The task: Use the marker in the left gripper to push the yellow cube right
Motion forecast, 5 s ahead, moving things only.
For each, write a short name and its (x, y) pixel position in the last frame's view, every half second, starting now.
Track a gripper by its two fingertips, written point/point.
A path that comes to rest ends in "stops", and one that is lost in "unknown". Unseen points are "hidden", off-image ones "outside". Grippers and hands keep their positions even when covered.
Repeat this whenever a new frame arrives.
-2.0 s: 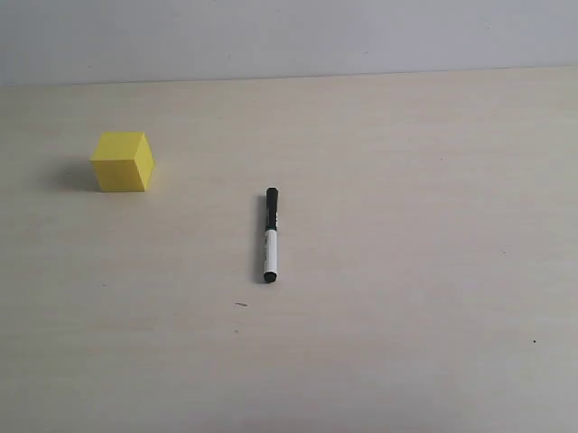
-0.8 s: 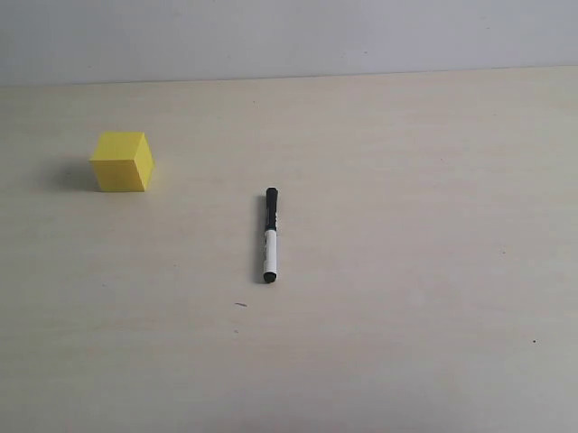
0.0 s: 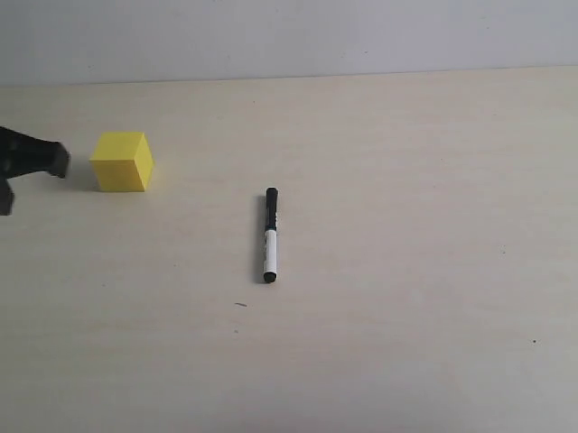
black and white marker: (271, 235) (271, 235) (271, 235) (271, 235) (271, 235) (271, 235) (269, 235) (268, 235) (269, 231) (252, 204) (82, 184)
robot's left gripper: outside (181, 212)/(181, 213) (258, 228)/(280, 228) (261, 242)/(286, 242) (259, 240)/(285, 240) (256, 242)/(281, 243) (256, 246)/(281, 247) (257, 254)/(282, 256) (261, 255)/(277, 257) (260, 213)/(277, 216) (65, 203)/(85, 210)

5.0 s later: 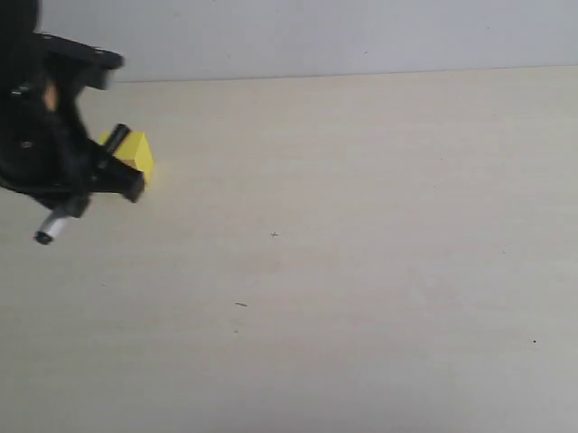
yellow cube: (123, 161) (123, 161) (123, 161) (123, 161) (123, 161) (123, 161) (128, 162) (155, 162) (178, 162) (201, 160) (228, 158)
black and white marker: (82, 184) hidden (19, 143) (2, 161) (20, 147) (25, 159) (35, 169) (64, 173) (90, 172) (116, 170) (148, 165)
robot's left gripper: (65, 203)/(85, 210) outside outside outside outside (8, 162)/(5, 174) (14, 168)/(10, 180) (57, 170)/(53, 181) (97, 172)/(92, 184) (120, 165)/(116, 177) (124, 163)/(122, 175)

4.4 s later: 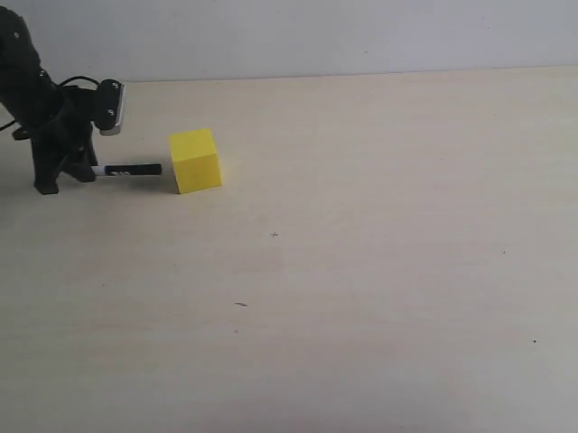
yellow cube: (195, 161) (222, 159) (250, 157) (277, 155) (277, 155) (284, 155) (303, 155) (325, 156) (349, 157) (357, 157) (377, 158)
black and white marker: (109, 170) (142, 166) (174, 161) (207, 156) (203, 159) (192, 160) (215, 159) (246, 158) (275, 155) (283, 150) (280, 157)
robot's left gripper: (82, 173)/(78, 185) (123, 163)/(121, 174) (173, 163)/(170, 175) (190, 156)/(188, 169) (185, 159)/(183, 171) (184, 161)/(183, 174) (187, 157)/(186, 170) (205, 147)/(204, 160) (262, 154)/(260, 167) (249, 148)/(248, 161) (265, 160)/(265, 173)

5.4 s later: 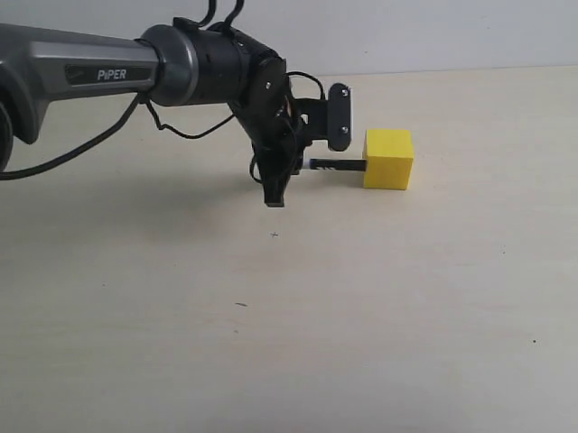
yellow cube: (388, 159) (395, 159) (410, 158) (424, 157) (432, 156) stops
black and white marker: (314, 164) (297, 163) (339, 170) (353, 160) (352, 156) (331, 159) (300, 161) (272, 191) (271, 235) (270, 226) (268, 216)
robot's left gripper: (294, 162)/(293, 176) (279, 166)/(279, 179) (317, 170)/(319, 183) (308, 168)/(312, 180) (328, 157)/(332, 170) (310, 165)/(317, 178) (277, 170)/(288, 181) (264, 211)/(282, 209) (268, 255)/(285, 254) (264, 241)/(280, 238) (266, 239)/(282, 237)

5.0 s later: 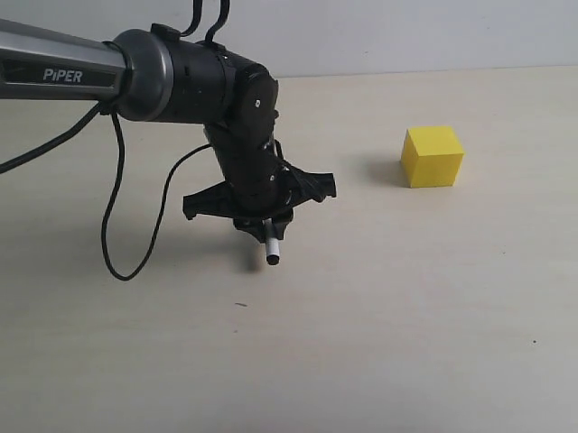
robot's left gripper: (266, 239)/(282, 237) (263, 232)/(279, 230) (265, 241)/(281, 239) (259, 218)/(296, 216) (276, 121)/(277, 121) (194, 154)/(194, 154) (180, 181)/(181, 181) (154, 155)/(155, 155) outside outside outside

